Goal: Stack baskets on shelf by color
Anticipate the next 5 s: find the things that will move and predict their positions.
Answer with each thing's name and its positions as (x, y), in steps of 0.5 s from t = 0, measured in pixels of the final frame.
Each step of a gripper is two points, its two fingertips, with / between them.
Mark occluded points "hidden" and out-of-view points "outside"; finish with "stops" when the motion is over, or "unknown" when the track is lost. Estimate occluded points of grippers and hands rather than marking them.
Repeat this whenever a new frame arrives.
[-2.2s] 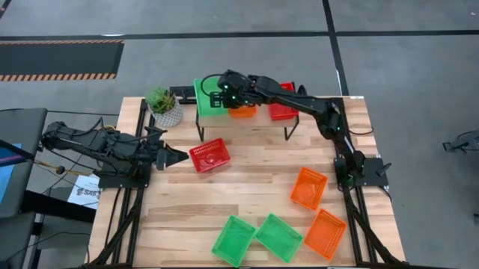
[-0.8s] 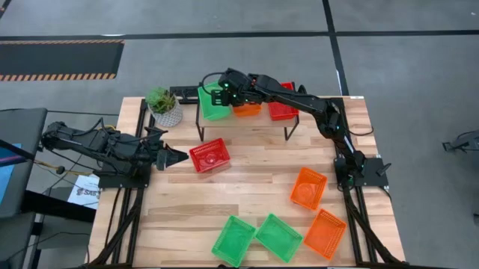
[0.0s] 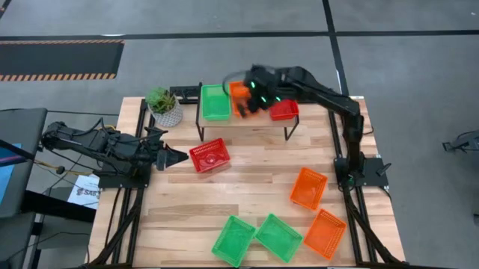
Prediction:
orange plastic basket: (308, 188) (308, 188) (308, 188) (308, 188) (307, 188) (305, 189) (295, 172) (273, 118) (251, 94) (245, 87) (244, 90)
robot's left gripper: (186, 155)/(187, 157) (186, 155)/(187, 157) (185, 155)/(187, 157) (185, 156)/(186, 158) (185, 156)/(186, 158) (185, 156)/(186, 158) (185, 156)/(186, 158) (185, 156)/(186, 158) (185, 153)/(186, 155) (184, 147)/(186, 147) (184, 146)/(186, 147)
robot's right gripper: (249, 110)/(256, 107) (278, 173)/(286, 168) (302, 195)/(312, 194) (316, 187)/(325, 189) (315, 192)/(324, 194) (318, 191)/(318, 191) (312, 178)/(312, 178) (286, 115)/(286, 115) (261, 85)/(261, 85) (256, 83)/(256, 83) (254, 87)/(254, 87)

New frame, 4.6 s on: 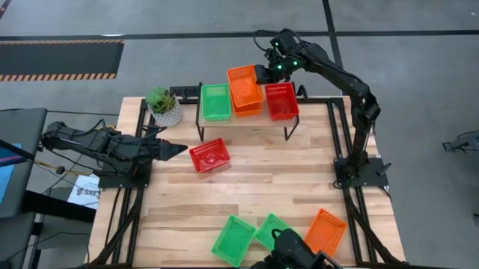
orange plastic basket: (245, 86) (244, 90) (245, 93) (245, 95) stops
orange plastic basket: (325, 234) (325, 234) (325, 234) (325, 234) (325, 234) (325, 234) (325, 234) (325, 234) (325, 234) (325, 234) (321, 223)
robot's left gripper: (184, 146)/(186, 147) (184, 146)/(186, 147) (184, 146)/(186, 147) (184, 146)/(186, 147) (184, 146)/(186, 147) (184, 147)/(186, 148) (184, 144)/(186, 144) (181, 135)/(185, 135) stops
robot's right gripper: (256, 84)/(256, 84) (254, 87)/(255, 87) (254, 87)/(256, 87) (254, 88)/(256, 87) (252, 88)/(257, 87) (268, 115)/(275, 111) (290, 178)/(298, 173) (320, 212)/(331, 212) (315, 228)/(325, 228) (317, 238)/(326, 237) (318, 219)/(326, 219)

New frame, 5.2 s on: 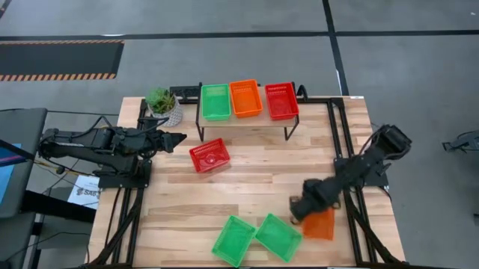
orange plastic basket: (319, 218) (304, 203) (290, 189) (275, 174) stops
red plastic basket: (210, 155) (210, 155) (210, 155) (210, 155) (213, 157) (216, 159) (224, 163) (237, 171) (243, 174) stops
robot's left gripper: (181, 134)/(185, 135) (181, 134)/(185, 135) (180, 139)/(185, 141) (178, 143)/(183, 145) stops
robot's right gripper: (308, 206)/(315, 206) (267, 173)/(273, 172) (243, 158)/(247, 157) (225, 153)/(229, 151) (226, 161)/(234, 156) (253, 172)/(259, 166) (234, 157)/(240, 152) (249, 174)/(254, 169) (263, 173)/(267, 165) (247, 167)/(248, 159) (247, 167)/(247, 163)

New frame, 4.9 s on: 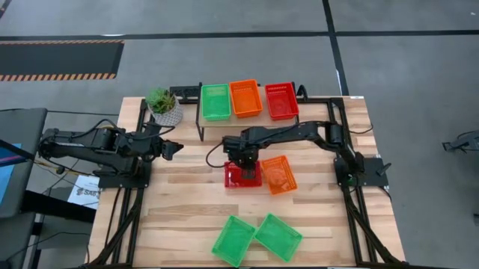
red plastic basket: (243, 174) (240, 176) (258, 123) (272, 104) (282, 90) (281, 94) (280, 100) stops
robot's right gripper: (247, 168)/(247, 161) (247, 167)/(247, 166) (269, 124)/(270, 124) (294, 88)/(294, 88) (291, 94)/(292, 94) (290, 97)/(293, 96) (289, 100)/(297, 99) (296, 168)/(304, 162) (284, 220)/(290, 212) (281, 233)/(286, 223) (282, 230)/(287, 223)

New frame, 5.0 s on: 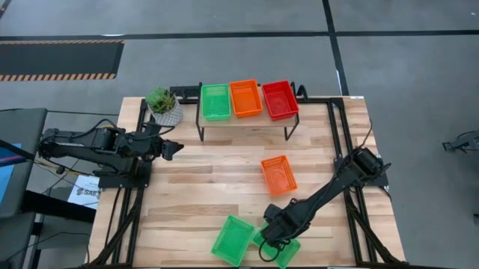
green plastic basket: (276, 244) (279, 246) (284, 220) (251, 126) (224, 94) (216, 92) (217, 97) (217, 97) (217, 99) stops
robot's right gripper: (282, 230)/(287, 223) (284, 230)/(285, 229) (291, 206)/(291, 206) (260, 118)/(260, 118) (234, 83)/(234, 83) (227, 90)/(227, 90) (226, 93)/(226, 93) (227, 93)/(229, 93) (226, 91)/(231, 90) (239, 128)/(244, 124) (226, 191)/(226, 182)

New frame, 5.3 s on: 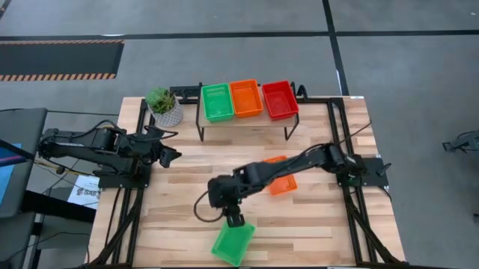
green plastic basket: (234, 241) (234, 241) (234, 241) (231, 240) (225, 229) (218, 132) (216, 93) (216, 91) (216, 93) (216, 97) (218, 102)
robot's right gripper: (222, 215)/(220, 206) (226, 227)/(221, 219) (225, 228)/(220, 221) (228, 227)/(224, 221) (232, 214)/(231, 213) (240, 129)/(240, 129) (233, 98)/(233, 98) (230, 100)/(230, 100) (230, 100)/(231, 99) (228, 101)/(232, 101) (241, 118)/(245, 116)

